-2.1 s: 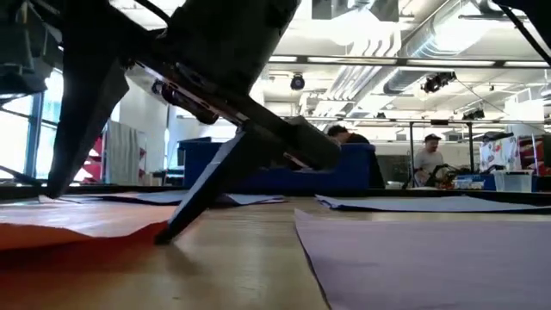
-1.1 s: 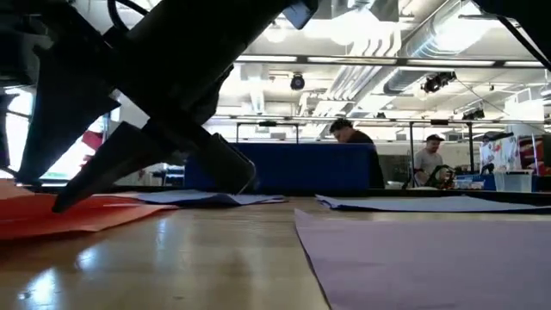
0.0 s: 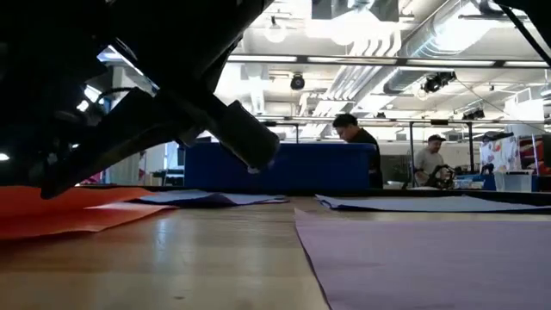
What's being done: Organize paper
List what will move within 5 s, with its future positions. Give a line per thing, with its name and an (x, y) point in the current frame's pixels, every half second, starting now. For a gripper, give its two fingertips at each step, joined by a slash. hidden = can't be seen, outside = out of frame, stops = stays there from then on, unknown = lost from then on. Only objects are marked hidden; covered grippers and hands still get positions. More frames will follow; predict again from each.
orange paper sheet: (47, 220) (45, 221) (45, 221) (40, 228) (39, 230) (39, 230) (39, 230) (39, 230) (39, 230) (39, 224) (39, 231)
orange paper sheet: (36, 200) (36, 199) (36, 198) (35, 198) (31, 216) (30, 220) (30, 220) (30, 220) (30, 220) (30, 200) (33, 223)
blue paper sheet: (182, 198) (195, 200) (195, 200) (205, 202) (207, 202) (207, 202) (207, 202) (201, 202) (194, 201) (191, 159) (284, 116)
purple paper sheet: (178, 202) (185, 205) (185, 205) (189, 208) (189, 208) (189, 208) (189, 208) (187, 208) (185, 208) (168, 187) (168, 205)
left gripper: (30, 198)/(39, 198) (22, 200)/(30, 200) (19, 200)/(28, 200) (12, 201)/(20, 201) (21, 185)/(29, 185) (10, 195)/(19, 195) (7, 204)/(17, 204) (5, 205)/(16, 205) (3, 205)/(14, 205) (7, 201)/(17, 201) (19, 200)/(29, 200)
right gripper: (0, 162)/(44, 197) (0, 162)/(47, 196) (0, 162)/(47, 196) (0, 160)/(49, 196) (31, 128)/(95, 167) (167, 156)/(208, 171) (223, 158)/(239, 167) (221, 179)/(231, 188) (211, 207)/(219, 215) (201, 135)/(209, 137) (315, 16)/(320, 16)

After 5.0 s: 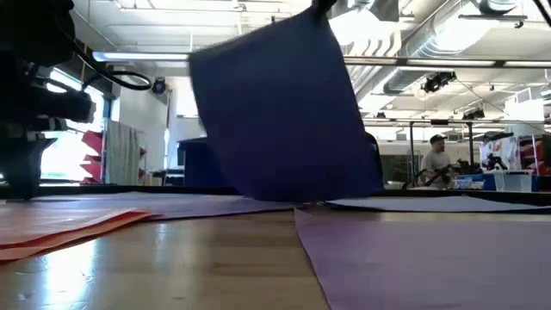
blue paper sheet: (284, 116) (366, 131) (383, 167) (400, 204) (400, 204) (400, 204) (400, 204) (405, 200) (412, 195) (399, 175) (443, 140)
left gripper: (19, 200)/(29, 200) (21, 200)/(31, 200) (139, 175)/(147, 174) (257, 150)/(263, 147) (297, 170)/(303, 167) (294, 178)/(300, 177) (284, 185)/(290, 183) (278, 185)/(284, 183) (272, 184)/(278, 183) (279, 179)/(285, 177) (291, 175)/(297, 173)
right gripper: (315, 16)/(320, 16) (440, 65)/(450, 64) (455, 95)/(463, 93) (470, 124)/(475, 123) (448, 152)/(461, 154) (455, 191)/(479, 191) (375, 185)/(390, 185) (378, 192)/(389, 192) (380, 198)/(388, 198) (411, 155)/(415, 155) (455, 132)/(460, 131)

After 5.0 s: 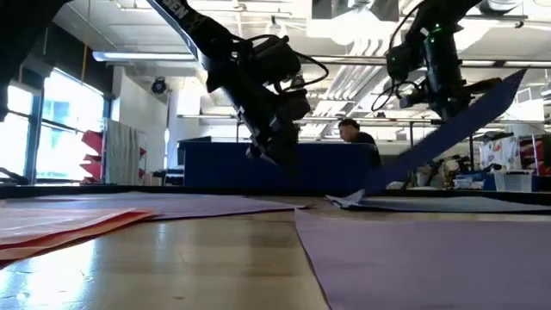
blue paper sheet: (443, 140) (431, 152) (419, 163) (412, 170) (415, 176) (420, 180) (426, 181) (426, 201) (429, 204) (430, 204) (422, 199)
left gripper: (291, 175)/(297, 173) (297, 185)/(303, 184) (302, 196)/(308, 195) (306, 202)/(312, 201) (303, 200)/(309, 199) (300, 196)/(306, 195) (297, 191)/(303, 190) (301, 195)/(307, 194) (287, 197)/(293, 196) (296, 205)/(303, 204) (306, 204)/(313, 203)
right gripper: (455, 132)/(460, 131) (444, 138)/(449, 137) (433, 144)/(438, 143) (426, 148)/(431, 148) (431, 158)/(436, 158) (434, 164)/(439, 164) (433, 164)/(438, 164) (437, 176)/(449, 170) (462, 179)/(476, 174) (499, 198)/(512, 198) (484, 197)/(498, 198)

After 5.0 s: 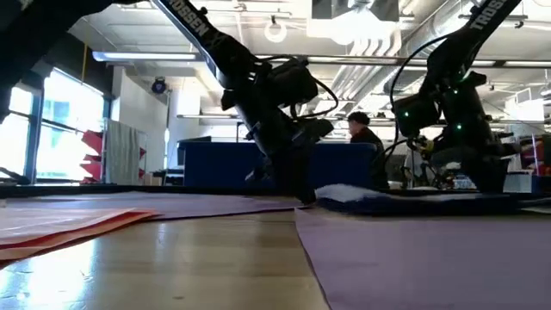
blue paper sheet: (422, 199) (435, 205) stops
purple paper sheet: (168, 205) (168, 205) (168, 205) (168, 205) (168, 205) (168, 205) (168, 205) (177, 204) (192, 203) (208, 203) (273, 171)
left gripper: (306, 204)/(313, 203) (295, 201)/(301, 201) (304, 203)/(310, 201) (285, 163)/(291, 162) (249, 97)/(254, 95) (208, 63)/(213, 62) (144, 129)/(149, 128) (119, 172)/(125, 172) (124, 187)/(130, 186) (129, 202)/(135, 201) (144, 174)/(150, 173)
right gripper: (484, 197)/(498, 198) (510, 198)/(518, 199) (464, 182)/(472, 182) (436, 184)/(444, 183) (422, 197)/(428, 196) (407, 189)/(413, 188) (360, 160)/(373, 170) (320, 154)/(340, 170) (291, 164)/(315, 180) (262, 174)/(291, 191) (346, 128)/(368, 141)

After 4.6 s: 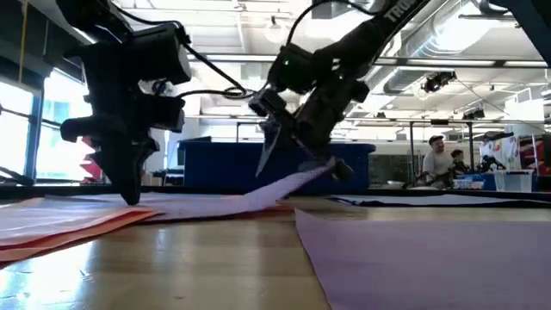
purple paper sheet: (211, 202) (288, 163) (365, 123) (422, 190) (418, 248) (399, 251) (386, 255) (395, 254) (421, 250) (448, 245) (461, 221)
purple paper sheet: (439, 260) (439, 260) (439, 260) hidden hidden hidden hidden hidden hidden (452, 260) (464, 233)
left gripper: (130, 205)/(136, 204) (148, 166)/(154, 165) (166, 127)/(171, 126) (168, 107)/(173, 106) (162, 99)/(169, 96) (164, 122)/(172, 119) (162, 164)/(171, 161) (147, 156)/(155, 154) (127, 117)/(134, 114) (107, 77)/(114, 75) (93, 104)/(100, 102)
right gripper: (257, 177)/(286, 193) (368, 116)/(388, 128) (480, 55)/(491, 62) (541, 102)/(543, 109) (549, 161)/(549, 167) (549, 173)/(549, 179) outside outside outside (544, 239)/(549, 239) (422, 141)/(434, 148)

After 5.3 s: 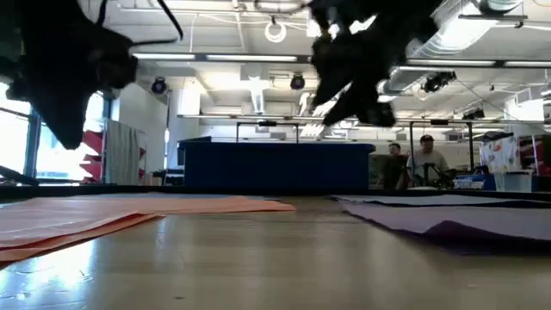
orange paper sheet: (164, 205) (161, 205) (156, 188) (147, 173) (151, 177) (164, 193) (166, 193) (169, 193) (172, 194) (155, 141) (135, 101)
left gripper: (70, 150)/(77, 148) (75, 195)/(83, 194) (86, 207)/(92, 206) (91, 208)/(98, 207) (91, 208)/(99, 208) (91, 208)/(99, 208) (99, 198)/(106, 197) (107, 188)/(114, 186) (114, 177)/(121, 176) outside outside
right gripper: (313, 105)/(324, 124) (250, 165)/(275, 186) (224, 173)/(253, 202) (207, 146)/(235, 180) (223, 156)/(253, 187) (244, 181)/(268, 205) (236, 180)/(254, 196) (229, 179)/(241, 188) (221, 178)/(227, 179) (232, 92)/(237, 95) (195, 19)/(200, 25)

